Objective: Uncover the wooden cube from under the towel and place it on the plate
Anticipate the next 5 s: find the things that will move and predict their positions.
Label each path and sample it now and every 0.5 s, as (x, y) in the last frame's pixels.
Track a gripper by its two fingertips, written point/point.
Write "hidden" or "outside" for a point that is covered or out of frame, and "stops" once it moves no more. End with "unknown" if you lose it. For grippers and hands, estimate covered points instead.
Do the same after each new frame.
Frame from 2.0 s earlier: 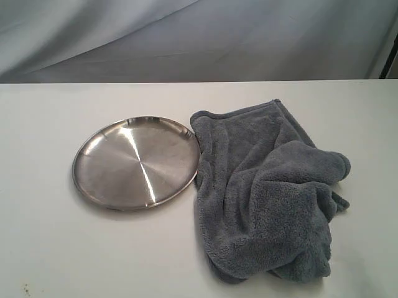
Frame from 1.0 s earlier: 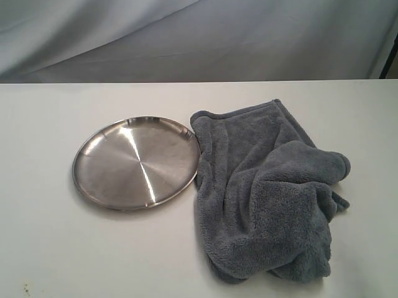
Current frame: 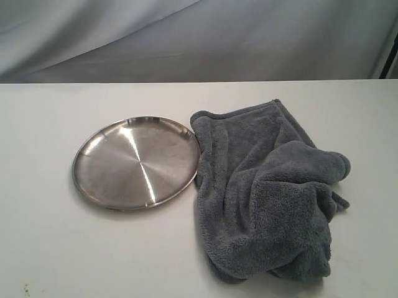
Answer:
robot's right gripper: outside (272, 148)/(272, 148) (266, 177)/(266, 177) (220, 155)/(220, 155) (325, 208)/(325, 208) (243, 266)/(243, 266) (206, 126)/(206, 126) (308, 155)/(308, 155) (360, 257)/(360, 257) (234, 210)/(234, 210) (256, 201)/(295, 150)

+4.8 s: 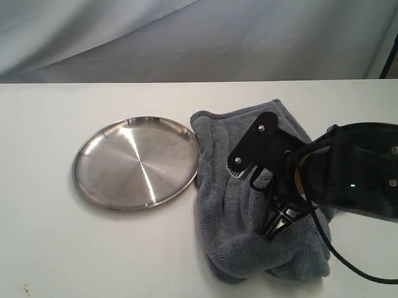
grey towel: (267, 191) (267, 191) (267, 191) (266, 189) (266, 188) (268, 183) (271, 174) (283, 161) (315, 149) (331, 148) (332, 131)
wooden cube: hidden hidden hidden hidden hidden hidden hidden (223, 202) (222, 209) stops
robot's right gripper: (273, 194)/(285, 177) (235, 207)/(281, 161) (242, 250)/(274, 198) (254, 247)/(272, 209) (258, 237)/(270, 207) (268, 200)/(269, 199) (278, 162)/(279, 161) (332, 98)/(333, 97) outside outside outside

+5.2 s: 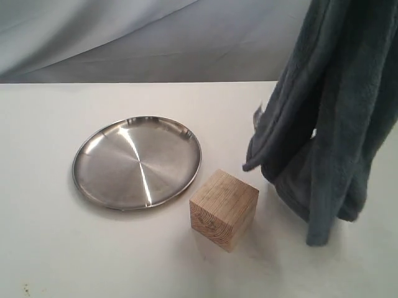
grey towel: (330, 119) (308, 88) (285, 117) (274, 135) (275, 140) (277, 141) stops
robot's right gripper: outside outside (277, 39)/(278, 38) (275, 145)/(275, 145) (269, 164)/(285, 156) (241, 142)/(289, 121) (251, 154)/(300, 128) (227, 137)/(275, 96) (269, 117)/(326, 48) (292, 179)/(311, 150) (257, 161)/(257, 161)

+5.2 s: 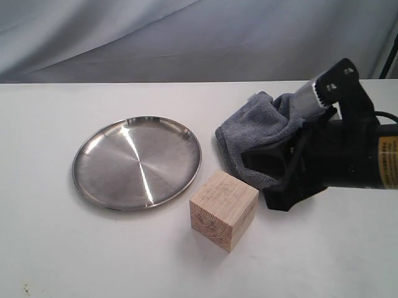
robot's right gripper: (245, 155)/(245, 155) (228, 165)/(228, 165) (223, 171)/(223, 171) (238, 155)/(238, 155) (237, 134)/(237, 134) (232, 130)/(232, 130) (238, 142)/(238, 142) (239, 223)/(275, 172) (221, 218)/(253, 165) (207, 232)/(236, 185) (211, 230)/(236, 192)

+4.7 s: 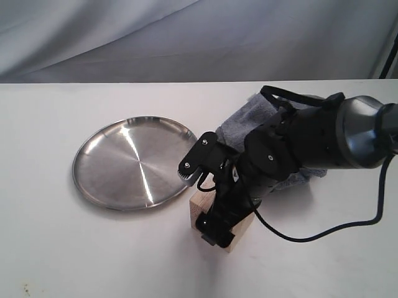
wooden cube: (224, 210) (223, 200) (181, 131) (149, 125) (146, 143) (147, 148) stops
robot's right gripper: (208, 235)/(237, 189) (209, 220)/(235, 182) (168, 147)/(202, 114) (130, 137)/(161, 112) (131, 160)/(159, 135) (132, 162)/(160, 137) (130, 166)/(163, 136) (127, 151)/(163, 120) (136, 113)/(168, 87) (240, 124)/(240, 124) (313, 161)/(313, 161)

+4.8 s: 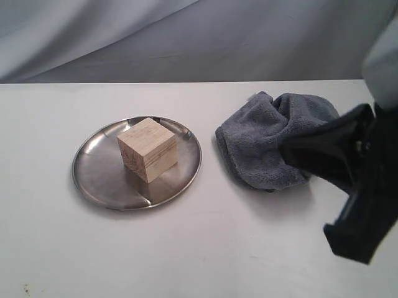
robot's right gripper: (284, 148)/(284, 148) (338, 177)/(338, 177) (344, 183)/(345, 183) outside outside outside outside outside outside stops

